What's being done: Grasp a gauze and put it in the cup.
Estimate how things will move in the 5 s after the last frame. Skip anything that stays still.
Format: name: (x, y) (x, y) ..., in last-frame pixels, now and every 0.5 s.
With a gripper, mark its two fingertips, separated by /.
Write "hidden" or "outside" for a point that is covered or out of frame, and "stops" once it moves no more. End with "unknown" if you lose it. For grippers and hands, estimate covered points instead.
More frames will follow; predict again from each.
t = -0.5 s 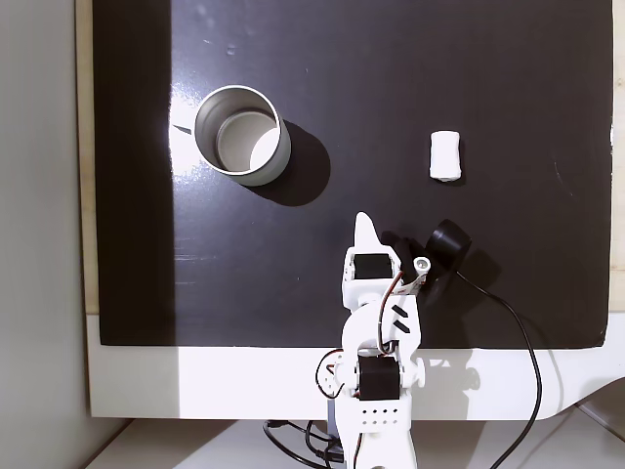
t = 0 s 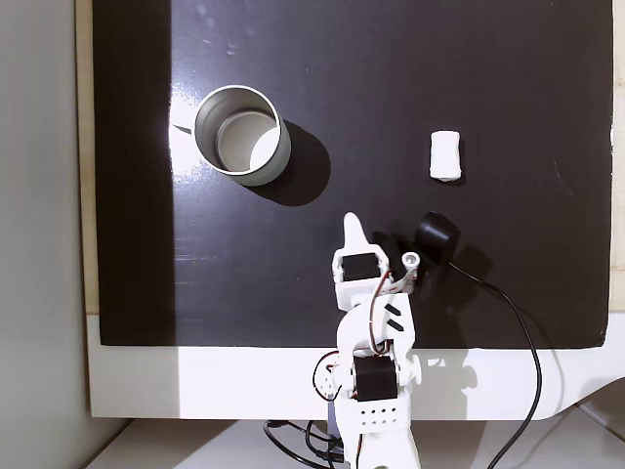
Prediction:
white gauze roll: (445, 156) (445, 156) (445, 156) (445, 156) (445, 156) (445, 156) (445, 156) (446, 158) (446, 151) (403, 141) (316, 124)
gripper: (355, 215)/(355, 215) (360, 214)/(360, 214) (388, 194)/(388, 194) (429, 151)/(454, 136) (442, 150)/(498, 127) (429, 159)/(479, 135) (432, 165)/(476, 145) (439, 161)/(447, 158) (442, 155)/(449, 152) (425, 152)/(433, 147) (339, 118)/(345, 110)

